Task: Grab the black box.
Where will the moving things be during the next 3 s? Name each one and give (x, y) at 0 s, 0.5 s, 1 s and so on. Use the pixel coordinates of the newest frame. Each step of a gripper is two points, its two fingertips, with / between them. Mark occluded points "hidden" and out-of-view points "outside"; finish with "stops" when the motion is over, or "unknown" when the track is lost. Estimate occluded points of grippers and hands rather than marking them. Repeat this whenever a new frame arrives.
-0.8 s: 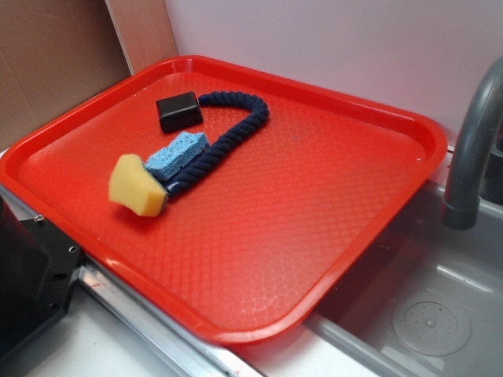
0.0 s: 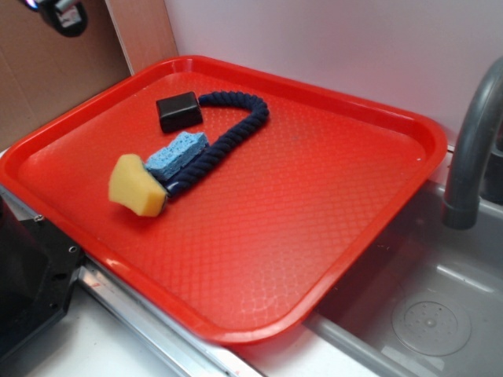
black box: (179, 112) (179, 112) (179, 112) (183, 111) (191, 110) (198, 109) (186, 93)
blue sponge: (177, 156) (177, 156) (177, 156) (177, 157) (177, 157) (177, 158) (173, 166)
yellow sponge: (137, 187) (137, 187) (137, 187) (137, 187) (136, 187) (136, 188) (127, 199)
black robot gripper: (75, 33)/(63, 25) (114, 73)/(104, 63) (153, 114)/(146, 101) (175, 130)/(169, 116) (187, 132)/(179, 117) (199, 133)/(190, 117) (191, 119)/(179, 104)

